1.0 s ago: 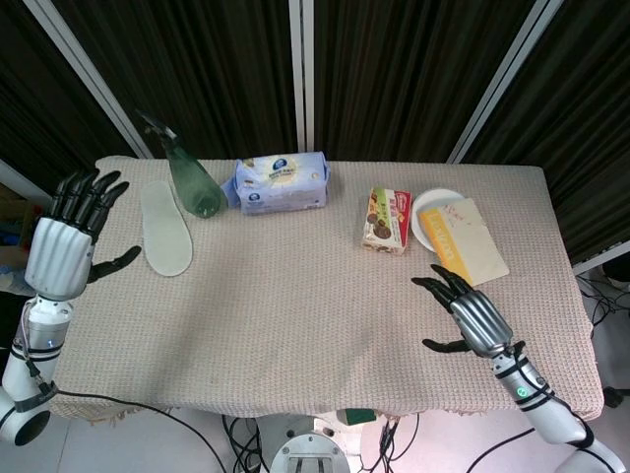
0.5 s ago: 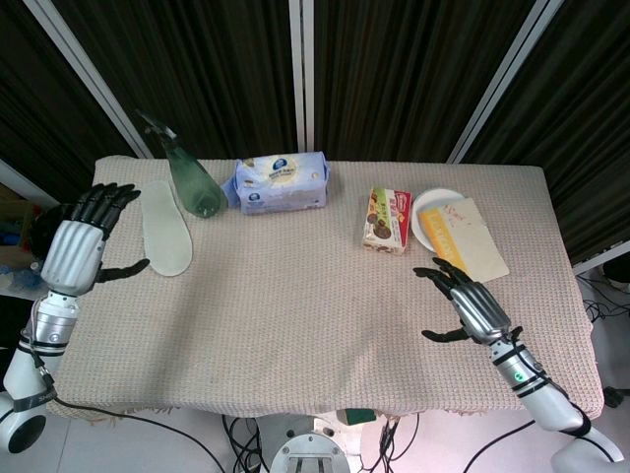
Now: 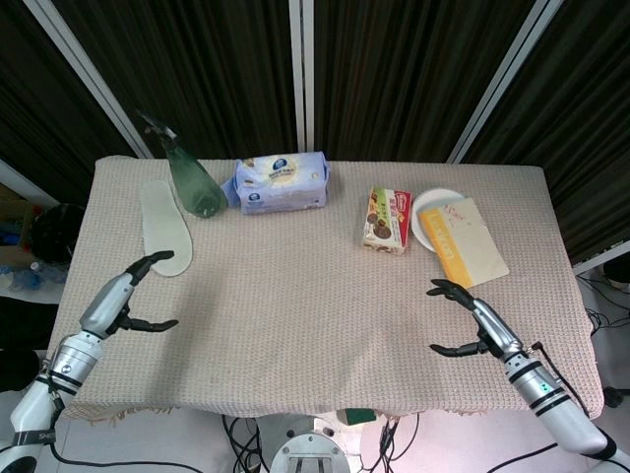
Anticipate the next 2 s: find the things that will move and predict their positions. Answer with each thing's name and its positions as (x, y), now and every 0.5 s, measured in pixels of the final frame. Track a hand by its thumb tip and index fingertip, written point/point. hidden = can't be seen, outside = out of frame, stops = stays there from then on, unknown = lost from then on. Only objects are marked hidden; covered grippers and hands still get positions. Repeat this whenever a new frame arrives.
left robot hand: (177, 321)/(173, 254) (215, 348)/(219, 287) (233, 359)/(240, 299) (237, 362)/(243, 303) (245, 367)/(253, 305)
right robot hand: (431, 346)/(427, 293) (382, 347)/(374, 299) (327, 362)/(321, 311) (306, 364)/(304, 313) (293, 368)/(290, 314)

